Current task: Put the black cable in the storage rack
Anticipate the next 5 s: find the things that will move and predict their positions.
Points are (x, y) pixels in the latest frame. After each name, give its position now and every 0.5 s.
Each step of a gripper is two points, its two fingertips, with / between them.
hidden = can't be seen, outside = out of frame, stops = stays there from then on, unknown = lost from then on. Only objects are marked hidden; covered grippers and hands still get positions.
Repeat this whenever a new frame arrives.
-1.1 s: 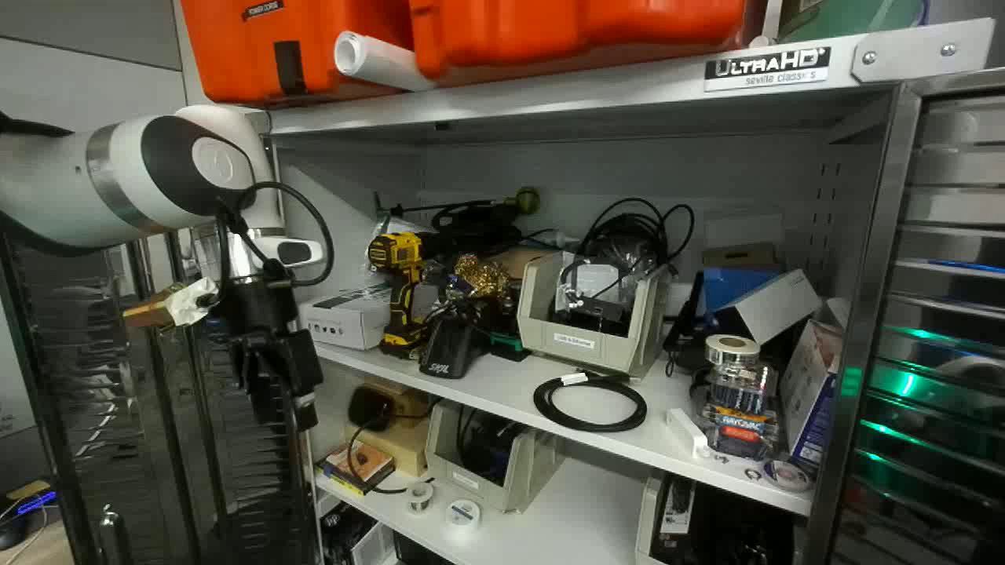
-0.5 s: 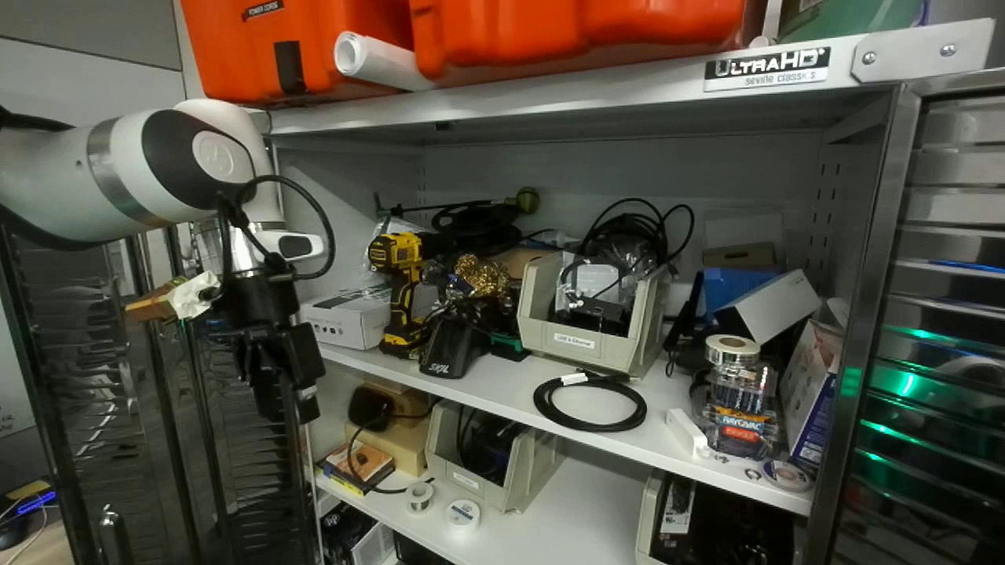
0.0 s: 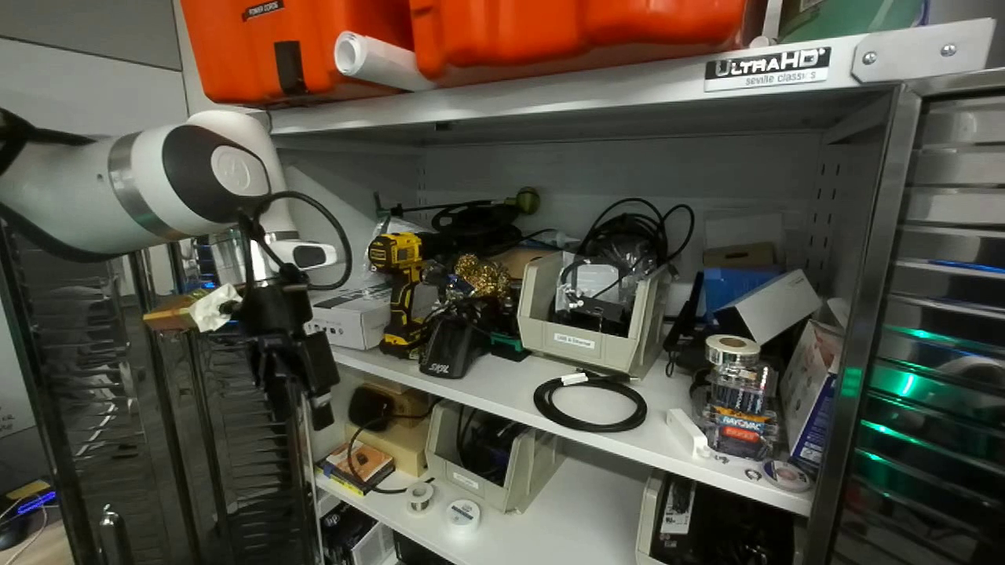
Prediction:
coiled black cable: (589, 402) (589, 402) (589, 402) (589, 402) (589, 402) (589, 402) (589, 402) (588, 401) (585, 399) (564, 402) (543, 399)
gripper: (325, 423)/(287, 417) (397, 434)/(356, 426) (467, 404)/(432, 387) (521, 383)/(491, 361) (577, 406)/(545, 378) (597, 432)/(564, 395) (614, 428)/(580, 391) (622, 448)/(586, 410) (609, 435)/(592, 417) (601, 433)/(593, 426) (578, 419)/(573, 416)

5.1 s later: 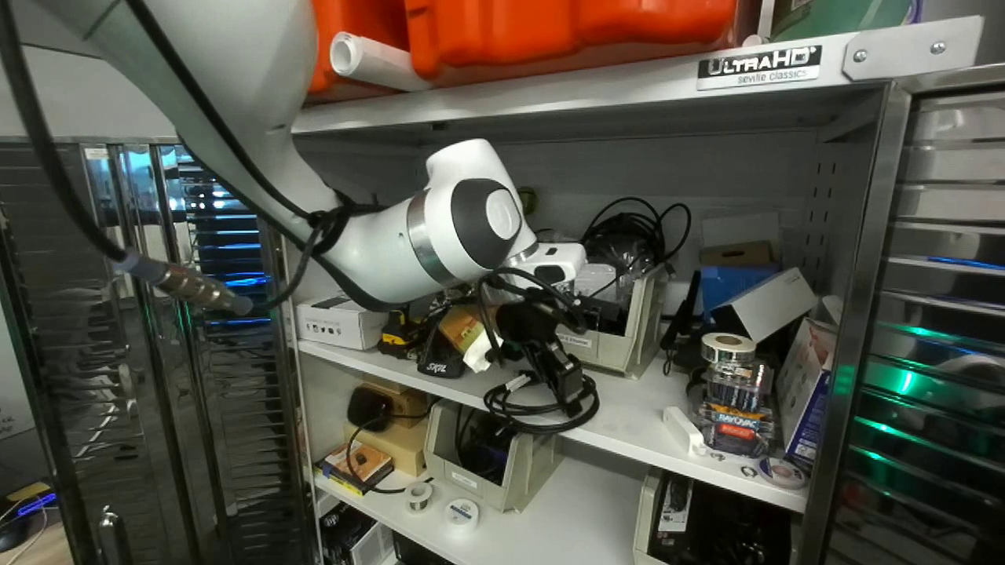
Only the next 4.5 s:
coiled black cable: (540, 399) (555, 365) (564, 317) (586, 294) (588, 279) (586, 265) stops
gripper: (576, 413)/(572, 410) (583, 370)/(579, 367) (586, 322)/(582, 319) (606, 305)/(602, 301) (608, 284)/(605, 279) (604, 268)/(601, 264) (603, 285)/(591, 266) (594, 278)/(574, 248) (569, 289)/(548, 262) (522, 335)/(500, 308)

